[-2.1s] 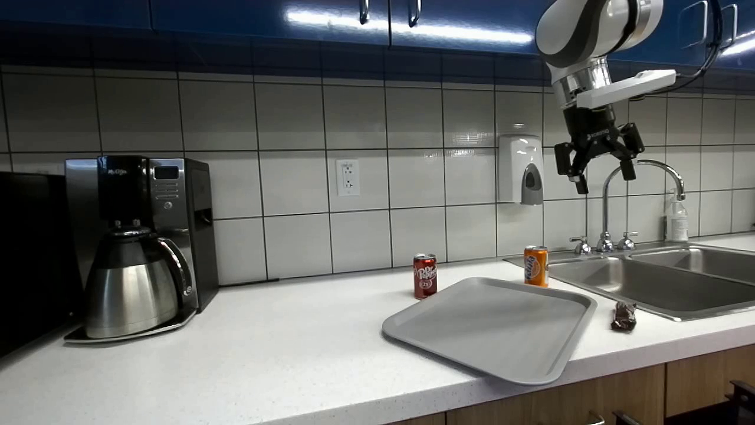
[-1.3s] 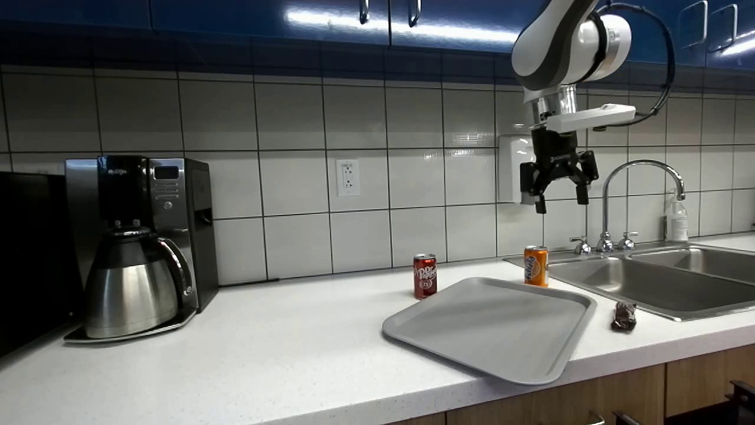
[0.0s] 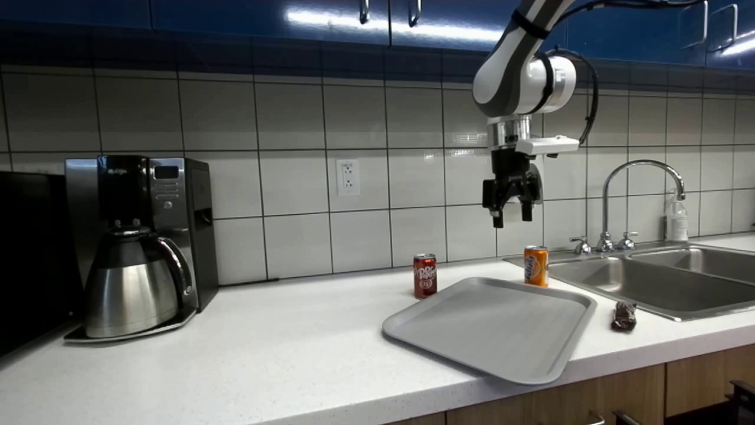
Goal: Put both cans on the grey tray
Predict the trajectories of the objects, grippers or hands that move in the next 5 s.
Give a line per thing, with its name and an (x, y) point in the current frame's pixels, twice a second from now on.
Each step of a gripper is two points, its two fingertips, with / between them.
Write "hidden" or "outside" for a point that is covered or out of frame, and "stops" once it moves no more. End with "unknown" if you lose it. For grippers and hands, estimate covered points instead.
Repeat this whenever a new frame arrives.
gripper: (525, 221)/(501, 228) (506, 226)/(485, 232) (495, 231)/(477, 237) (483, 240)/(465, 246) (471, 247)/(451, 254) (465, 253)/(442, 263) (457, 259)/(432, 269) (453, 261)/(426, 271) (448, 262)/(420, 272) (443, 262)/(414, 271) (440, 262)/(410, 271)

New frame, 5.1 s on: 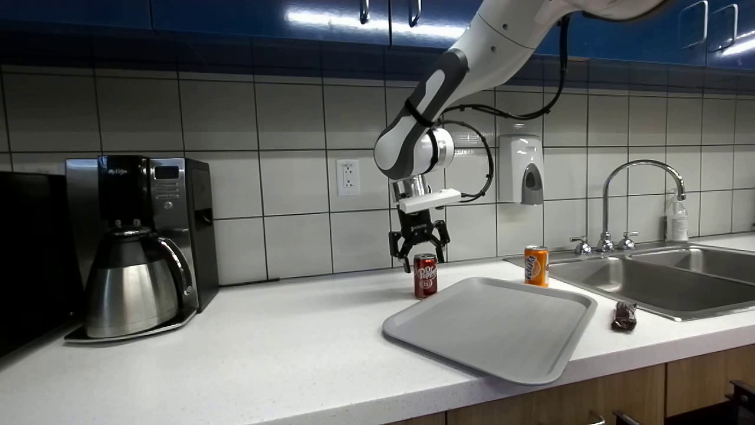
red Dr Pepper can: (425, 276) (425, 276) (425, 276) (426, 275) (428, 272) (431, 268) (438, 261) (448, 266) (458, 271) (467, 277) (471, 284)
gripper: (440, 263)/(411, 272) (445, 269)/(415, 279) (441, 271)/(417, 280) (439, 272)/(418, 279) (439, 268)/(419, 275) (442, 263)/(422, 270) (450, 257)/(430, 263) (465, 257)/(444, 264) (478, 262)/(456, 270) (482, 272)/(459, 280) (484, 279)/(462, 288)

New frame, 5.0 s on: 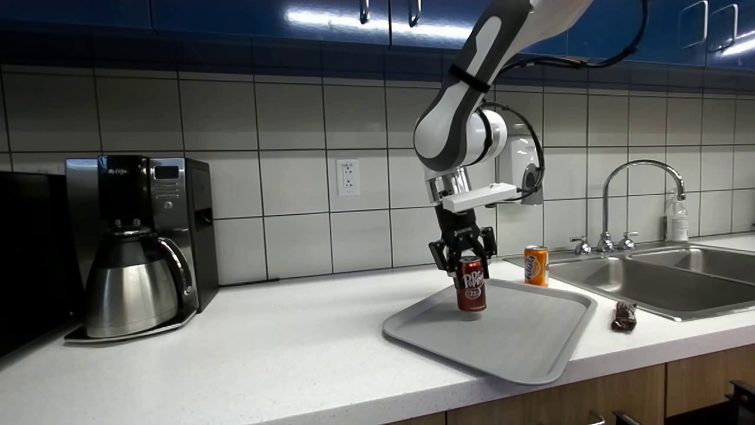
gripper: (484, 279)/(462, 288) (488, 279)/(460, 290) (489, 274)/(457, 286) (487, 257)/(454, 268) (491, 246)/(457, 255) (509, 240)/(475, 248) (527, 240)/(492, 247) (548, 245)/(512, 253) (563, 252)/(526, 260) (564, 256)/(528, 264) (563, 261)/(527, 267)

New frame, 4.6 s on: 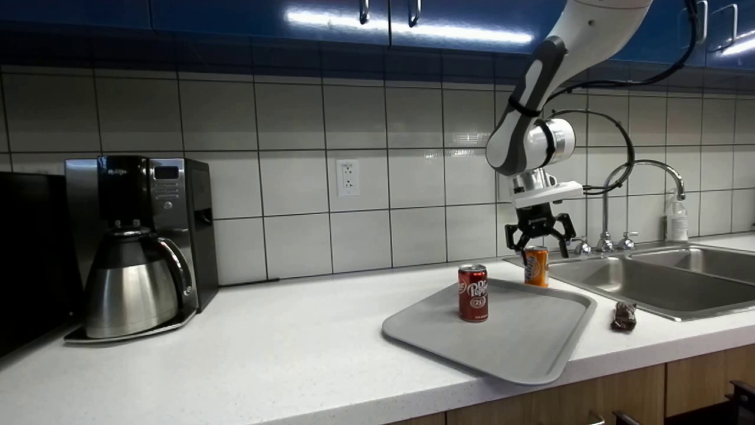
orange Fanta can: (536, 267) (536, 267) (536, 267) (536, 267) (539, 267) (538, 264) (536, 262) (532, 256) (524, 252) (518, 255) (515, 262)
gripper: (564, 257)/(528, 265) (562, 261)/(526, 268) (562, 263)/(526, 268) (563, 264)/(527, 269) (556, 267)/(531, 270) (555, 267)/(531, 270) (553, 264)/(529, 267) (547, 257)/(523, 259) (539, 251)/(515, 254) (533, 251)/(508, 253) (530, 261)/(506, 264)

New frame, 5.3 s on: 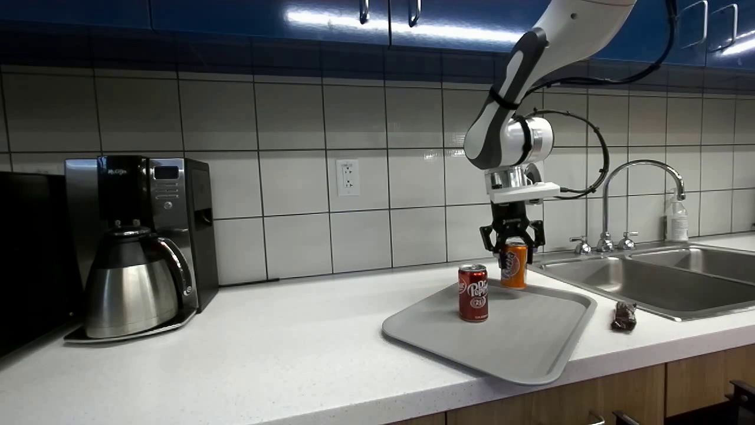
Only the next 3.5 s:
gripper: (529, 265)/(505, 268) (531, 269)/(507, 274) (536, 274)/(512, 279) (541, 267)/(507, 275) (537, 253)/(503, 261) (536, 241)/(501, 248) (536, 233)/(502, 240) (538, 224)/(502, 231)

